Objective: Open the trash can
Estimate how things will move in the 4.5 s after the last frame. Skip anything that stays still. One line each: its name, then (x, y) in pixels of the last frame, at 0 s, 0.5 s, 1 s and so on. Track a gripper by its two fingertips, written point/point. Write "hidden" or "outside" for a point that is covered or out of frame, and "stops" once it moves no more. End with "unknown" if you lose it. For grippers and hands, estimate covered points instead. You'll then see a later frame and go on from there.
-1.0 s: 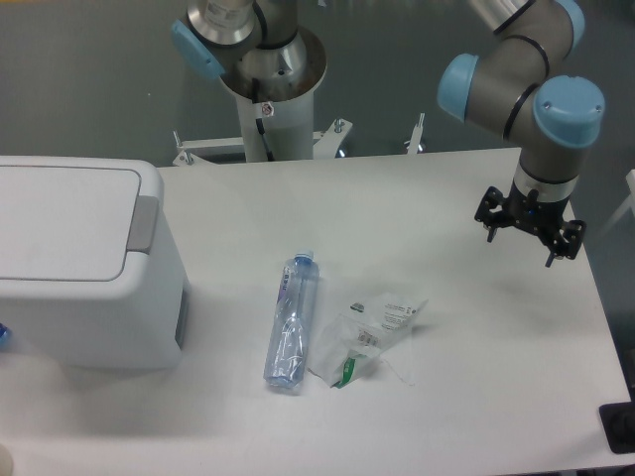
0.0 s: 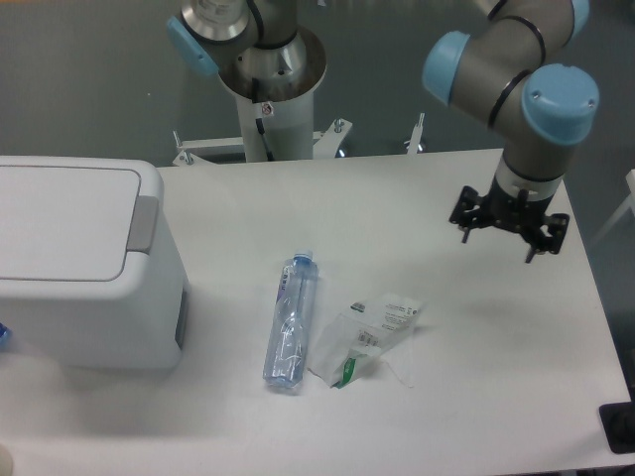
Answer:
white trash can lid: (65, 222) (65, 222) (65, 222) (65, 222) (65, 222) (65, 222) (38, 193) hidden hidden hidden
gripper: (529, 255)/(470, 238) (458, 257)/(398, 237) (384, 255)/(320, 237) (300, 260)/(228, 246) (229, 252)/(155, 235) (214, 243)/(143, 225) (216, 245)/(146, 227) (216, 245)/(144, 227) (352, 273)/(282, 268) (457, 267)/(394, 261)

